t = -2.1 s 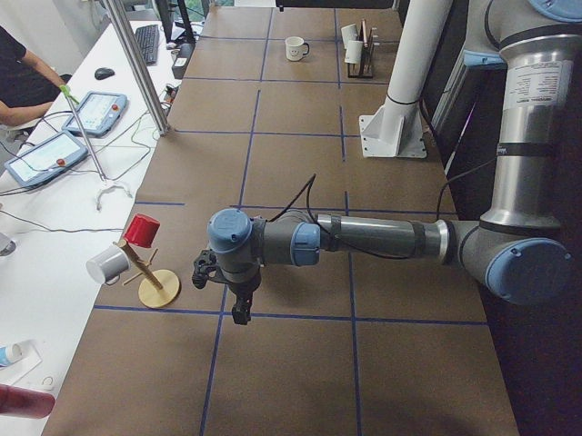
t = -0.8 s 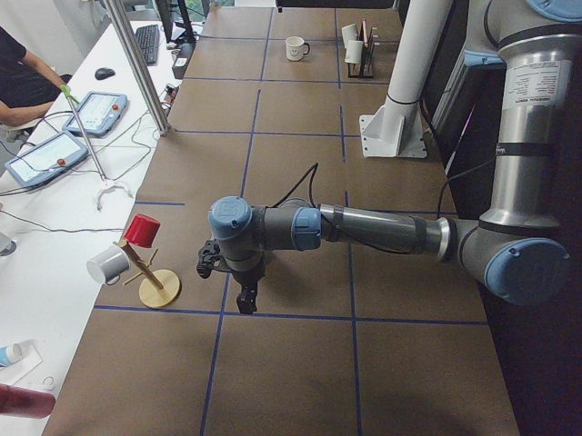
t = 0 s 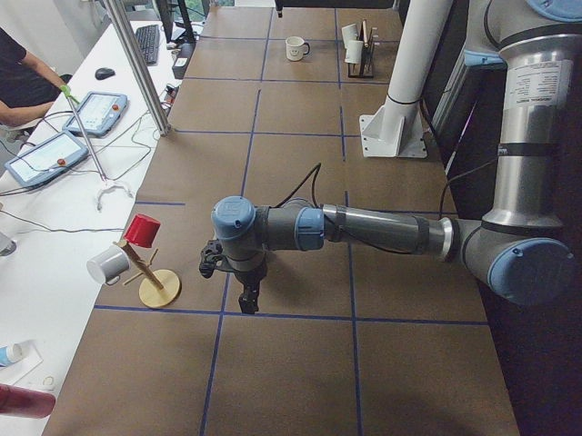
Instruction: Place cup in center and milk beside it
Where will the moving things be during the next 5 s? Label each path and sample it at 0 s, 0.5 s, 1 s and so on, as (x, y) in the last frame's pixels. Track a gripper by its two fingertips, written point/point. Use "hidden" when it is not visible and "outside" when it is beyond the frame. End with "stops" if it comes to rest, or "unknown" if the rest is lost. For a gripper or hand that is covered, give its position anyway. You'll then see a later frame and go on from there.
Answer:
white mug with dark handle: (296, 49) (296, 49) (296, 49) (296, 50) (287, 67) (271, 97) (260, 112) (261, 116) stops
left gripper: (247, 313)/(252, 308) (247, 313)/(252, 308) (248, 314)/(252, 308) (248, 314)/(252, 309) (247, 313)/(252, 308) (247, 312)/(251, 307) (247, 311)/(251, 305) (246, 305)/(250, 300) (245, 300)/(249, 295) (245, 268)/(251, 262) (251, 232)/(255, 224)
right gripper: (279, 17)/(280, 15) (287, 31)/(288, 28) (293, 41)/(293, 37) (293, 42)/(294, 38) (285, 59)/(286, 55) (271, 88)/(272, 84) (261, 103)/(263, 99) (262, 107)/(265, 103) (264, 111)/(267, 107) (258, 93)/(267, 88) (261, 65)/(269, 59)

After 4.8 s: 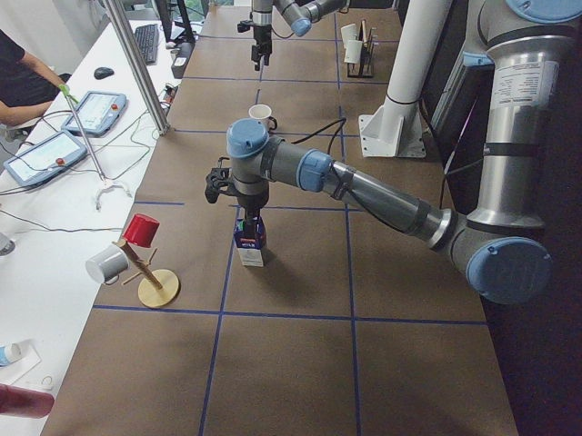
blue and white milk carton: (251, 243) (251, 243) (251, 243) (251, 243) (252, 218) (253, 179) (255, 143) (259, 127) stops
left gripper: (249, 236)/(254, 228) (251, 229)/(256, 221) (248, 229)/(253, 221) (245, 229)/(250, 221) (246, 203)/(250, 197) (249, 163)/(252, 158) (252, 126)/(254, 121) (256, 111)/(258, 107) (256, 109)/(258, 105) (253, 110)/(255, 105) (248, 112)/(252, 106)
right gripper: (257, 70)/(266, 64) (265, 60)/(272, 54) (265, 60)/(272, 54) (265, 61)/(273, 54) (266, 61)/(274, 54) stops

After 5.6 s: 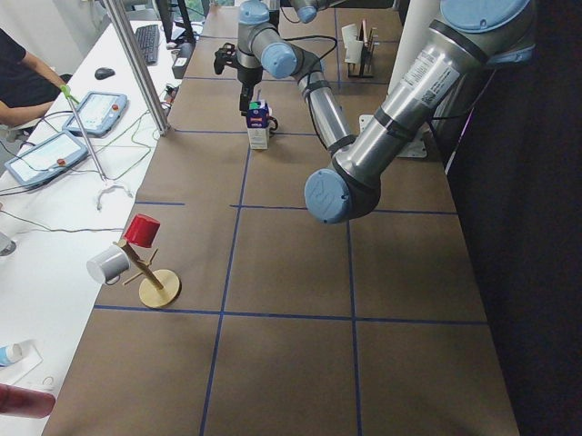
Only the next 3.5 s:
left gripper: (243, 114)/(247, 107) (230, 190)/(237, 184) (218, 267)/(226, 260) (215, 306)/(225, 300) (223, 305)/(232, 298) (228, 306)/(238, 299) stops

